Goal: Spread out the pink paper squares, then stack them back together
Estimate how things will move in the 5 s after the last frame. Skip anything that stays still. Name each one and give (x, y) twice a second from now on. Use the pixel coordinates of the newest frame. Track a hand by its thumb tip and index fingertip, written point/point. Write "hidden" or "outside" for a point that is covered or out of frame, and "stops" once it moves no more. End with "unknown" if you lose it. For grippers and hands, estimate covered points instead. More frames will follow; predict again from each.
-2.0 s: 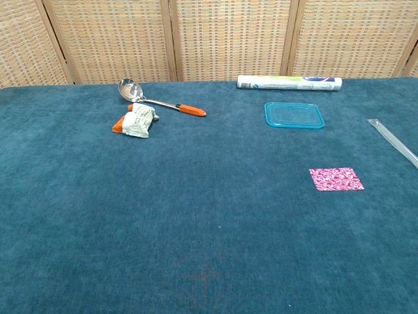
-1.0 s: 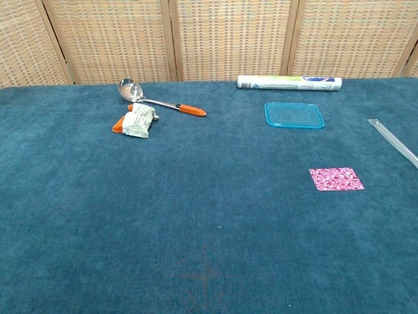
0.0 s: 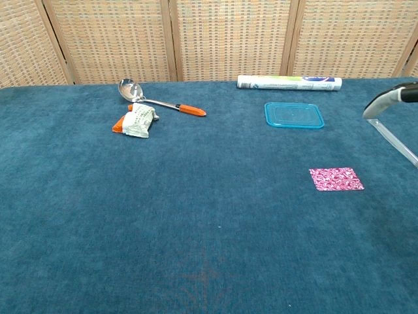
pink patterned paper square: (336, 179) (336, 179) (336, 179) (336, 179) (336, 179) (336, 179) (336, 179) (337, 179) (338, 183) (342, 191) (343, 200)
five-fingered robot hand: (417, 178)/(364, 117) (373, 185)/(317, 123) (366, 195)/(319, 142) (370, 191)/(331, 143) (370, 203)/(338, 160) (372, 220)/(338, 176) (371, 223)/(337, 181) (372, 224)/(339, 182) (378, 231)/(343, 188) (386, 242)/(346, 196) (393, 256)/(348, 206)

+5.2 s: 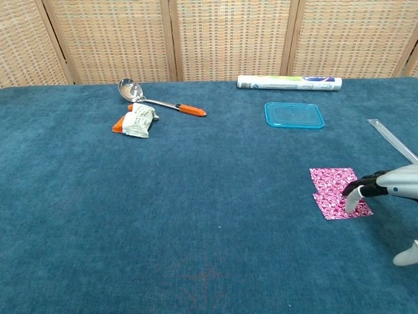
pink patterned paper square: (342, 204) (344, 215) stops
pink patterned paper square: (339, 185) (339, 185) (339, 185) (339, 185) (339, 185) (336, 186) (327, 188) (311, 189) (293, 192) (275, 197) (268, 200)
five-fingered robot hand: (395, 262)/(348, 211) (402, 273)/(350, 220) (388, 236)/(343, 190) (385, 225)/(344, 182) (389, 229)/(347, 186) (388, 233)/(346, 191) (379, 235)/(337, 192) (361, 235)/(320, 193) (342, 239)/(301, 196) (325, 244)/(283, 202) (322, 223)/(279, 182)

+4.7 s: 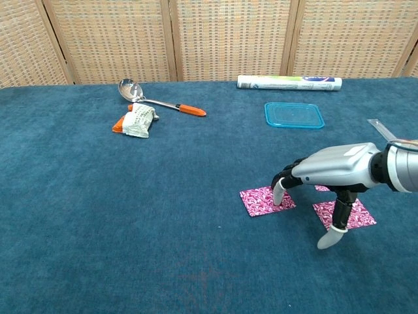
five-fingered robot hand: (319, 246)/(277, 204) (324, 207)/(281, 167) (338, 176)/(300, 142) (354, 166)/(330, 139) (355, 175)/(332, 150) (355, 184)/(333, 158) (353, 189)/(332, 163) (353, 190)/(333, 165) (353, 191)/(333, 165) (349, 188)/(329, 162) (342, 183)/(322, 158)

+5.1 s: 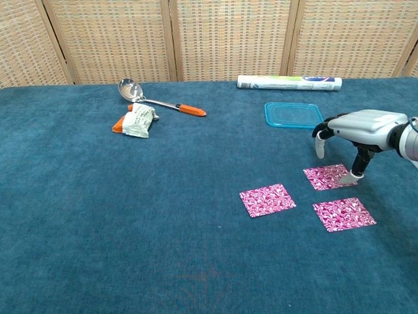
pink patterned paper square: (330, 177) (330, 177) (330, 177) (330, 177) (329, 178) (329, 178) (329, 178) (328, 177) (327, 174) (330, 171) (342, 178)
five-fingered robot hand: (340, 182)/(321, 157) (351, 184)/(331, 160) (351, 187)/(331, 163) (350, 188)/(330, 164) (350, 188)/(330, 164) (349, 189)/(329, 165) (349, 189)/(329, 165) (348, 188)/(328, 164) (347, 185)/(328, 161) (351, 183)/(331, 158) (363, 190)/(342, 164)

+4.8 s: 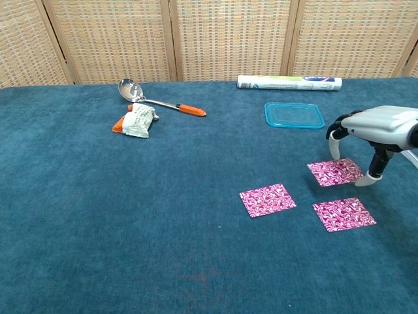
pink patterned paper square: (336, 172) (351, 187) (356, 201) (349, 209) (346, 211) stops
five-fingered robot hand: (357, 184)/(336, 158) (374, 200)/(351, 172) (380, 215)/(356, 185) (373, 222)/(349, 192) (372, 224)/(344, 191) (364, 223)/(329, 186) (333, 215)/(300, 178) (310, 211)/(279, 176) (305, 213)/(274, 179) (301, 212)/(270, 178) (293, 208)/(263, 174)

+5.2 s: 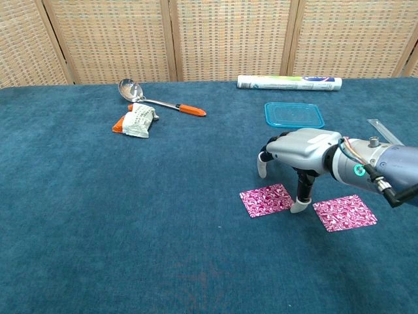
pink patterned paper square: (268, 200) (265, 200) (263, 198) (263, 198) (262, 198) (260, 195) stops
five-fingered robot hand: (292, 211)/(263, 177) (289, 207)/(261, 173) (283, 202)/(256, 169) (282, 211)/(256, 180) (277, 211)/(252, 182) (273, 205)/(251, 181) (276, 207)/(254, 182) (275, 207)/(253, 183) (274, 207)/(252, 184) stops

